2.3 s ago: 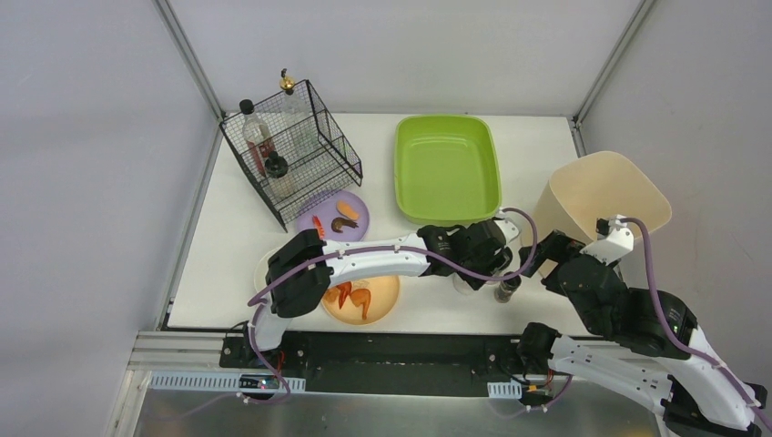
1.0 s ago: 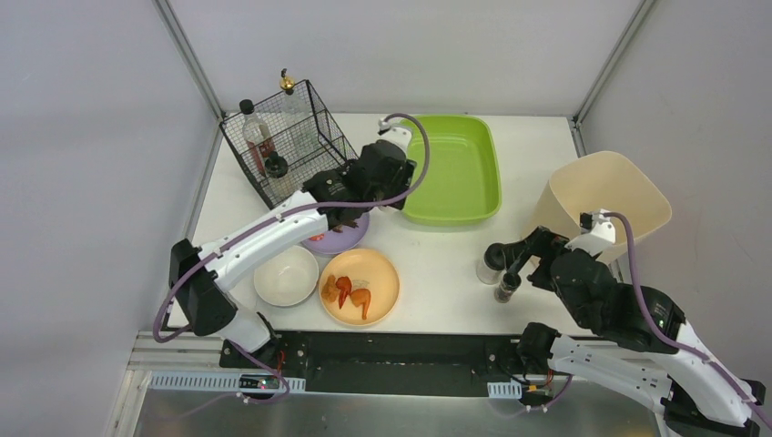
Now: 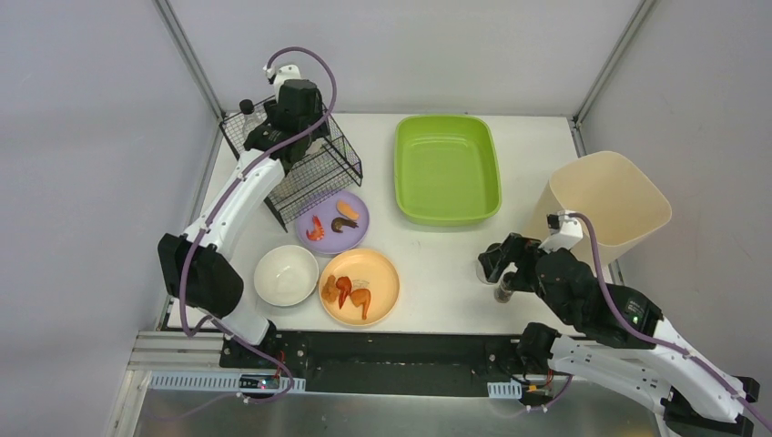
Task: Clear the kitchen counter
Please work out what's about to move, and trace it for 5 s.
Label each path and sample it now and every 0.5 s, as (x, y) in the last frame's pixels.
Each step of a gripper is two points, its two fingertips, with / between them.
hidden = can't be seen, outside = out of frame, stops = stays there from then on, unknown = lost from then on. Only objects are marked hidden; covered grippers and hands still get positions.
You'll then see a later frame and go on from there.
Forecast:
glass jar with black lid: (311, 138) (312, 140) (314, 144) (314, 149) stops
robot's left gripper: (292, 127)/(314, 121) (294, 122)/(315, 115) (300, 129)/(319, 122) (301, 137)/(319, 130) (301, 146)/(319, 138) (300, 146)/(321, 138) (297, 145)/(325, 135) (298, 141)/(333, 130) (292, 199)/(327, 193) (287, 235)/(319, 238) (289, 241)/(320, 245)
robot's right gripper: (481, 255)/(516, 259) (480, 259)/(513, 262) (479, 260)/(512, 263) (477, 263)/(511, 265) (476, 264)/(510, 267) (475, 264)/(509, 266) (479, 258)/(514, 261) (490, 248)/(529, 254) (488, 238)/(526, 249) (478, 247)/(514, 257) (480, 250)/(512, 259)

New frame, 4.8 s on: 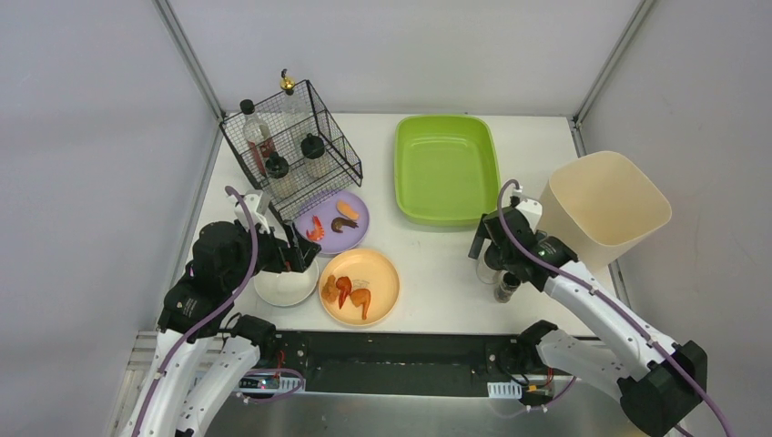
glass jar with black lid: (493, 262) (472, 240) (450, 219) (413, 192) (361, 170) (337, 159) (329, 154) (332, 160) (336, 164) stops
robot's left gripper: (288, 241)/(320, 244) (290, 242)/(321, 246) (286, 245)/(318, 248) (276, 244)/(310, 245) (268, 244)/(303, 242) stops
robot's right gripper: (478, 249)/(513, 259) (485, 252)/(507, 258) (472, 221)/(495, 226) (413, 184)/(436, 183) (354, 154)/(375, 149) (334, 154)/(353, 146) (323, 144)/(342, 136) (324, 153)/(342, 144) (324, 160)/(346, 150) (322, 161)/(352, 148) (400, 178)/(438, 172)

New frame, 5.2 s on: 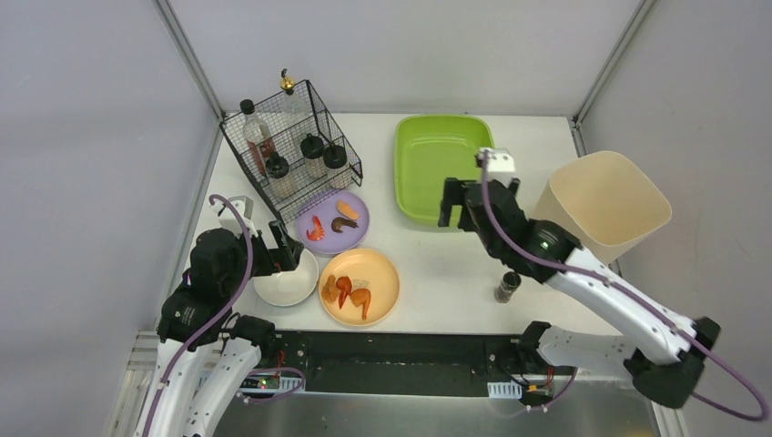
small dark spice bottle: (507, 286) (507, 286) (507, 286) (507, 286) (507, 286) (477, 263) (442, 234) (361, 186) (321, 164) (310, 164) (310, 172)
robot's left gripper: (266, 246)/(301, 243) (269, 248)/(304, 245) (271, 248)/(305, 247) (272, 248)/(306, 247) (272, 249)/(306, 247) (272, 249)/(306, 247) (267, 248)/(302, 245) (253, 247)/(289, 241) (248, 247)/(284, 239) stops
robot's right gripper: (444, 202)/(483, 201) (496, 247)/(533, 259) (497, 264)/(533, 280) (497, 273)/(528, 289) (503, 273)/(519, 283) (493, 268)/(507, 274) (442, 225)/(456, 227) (357, 176)/(371, 174) (316, 154)/(329, 152) (305, 162)/(317, 159) (306, 174)/(318, 169)

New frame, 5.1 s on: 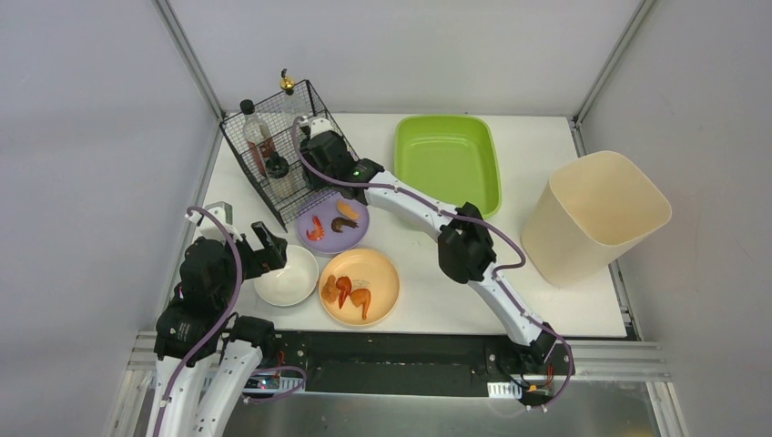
orange plate: (359, 286) (359, 286) (359, 286) (359, 286) (359, 286) (359, 286) (356, 287) (353, 286) (373, 280) (400, 273) (436, 221)
toy chicken wing: (361, 302) (361, 302) (361, 302) (361, 302) (361, 302) (361, 302) (357, 302) (354, 299) (374, 292) (399, 285) (431, 233)
red toy meat piece: (344, 291) (344, 291) (344, 291) (344, 291) (344, 291) (344, 291) (341, 291) (341, 282) (361, 273) (385, 265) (420, 210)
golden fried food piece: (330, 289) (330, 289) (330, 289) (330, 289) (330, 289) (330, 289) (327, 289) (327, 280) (346, 271) (370, 263) (406, 205)
robot's right gripper: (306, 175)/(318, 171) (292, 181)/(317, 170) (319, 186)/(348, 175) (379, 229)/(409, 224) (408, 269)/(435, 272) (389, 278)/(413, 285) (381, 281)/(391, 285) (385, 288)/(385, 288) (412, 289)/(412, 289) (438, 274)/(438, 274) (476, 229)/(476, 229)

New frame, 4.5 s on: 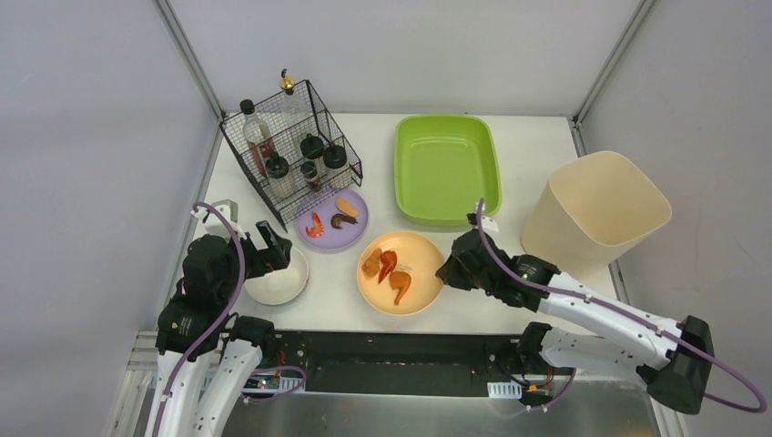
orange plate: (402, 273) (439, 218) (491, 175) (551, 159) (586, 169) (616, 181) (637, 189) (652, 181) (659, 166) (654, 149) (637, 138)
toy chicken wing: (401, 285) (434, 230) (481, 187) (536, 167) (568, 175) (595, 185) (601, 196) (604, 199) hidden hidden hidden
red toy meat piece: (387, 264) (423, 206) (475, 161) (540, 144) (581, 155) (618, 168) (630, 181) hidden hidden hidden hidden
golden fried food piece: (372, 262) (409, 201) (463, 152) (531, 133) (576, 143) (617, 155) (628, 169) hidden hidden hidden hidden
robot's left gripper: (253, 247)/(289, 240) (254, 247)/(289, 240) (259, 247)/(294, 242) (265, 248)/(299, 244) (268, 248)/(301, 246) stops
robot's right gripper: (440, 272)/(440, 272) (478, 228)/(478, 228) (535, 192)/(535, 192) (586, 191)/(586, 191) (623, 199)/(623, 199) (647, 221)/(647, 221) (664, 227)/(664, 227) (679, 216)/(679, 216) (685, 186)/(685, 186) (683, 155)/(683, 155) (665, 136)/(665, 136)

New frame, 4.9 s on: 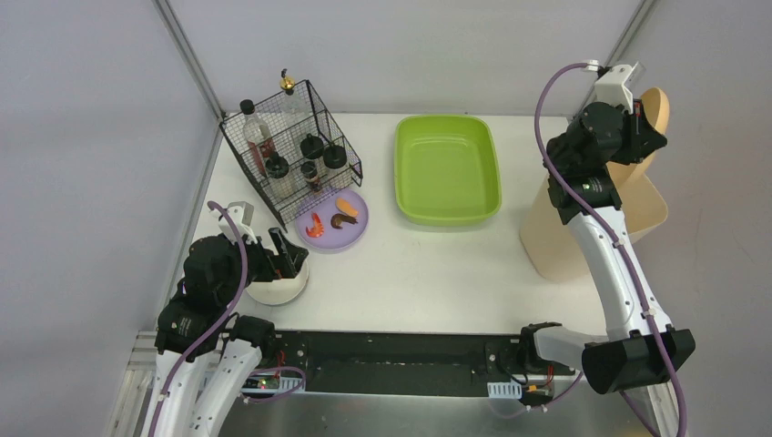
orange plate: (639, 140) (625, 122) (620, 113) (592, 122) (562, 114) (519, 74) (467, 101) (426, 142) (424, 144) (430, 134) (435, 136)
robot's right gripper: (666, 139)/(666, 139) (647, 112)/(647, 112) (633, 90)/(633, 90) (605, 81)/(605, 81) (578, 81)/(578, 81) (567, 52)/(567, 52) (522, 86)/(522, 86) (463, 143)/(463, 143) (462, 153)/(462, 153) (465, 149)/(465, 149) (468, 157)/(468, 157)

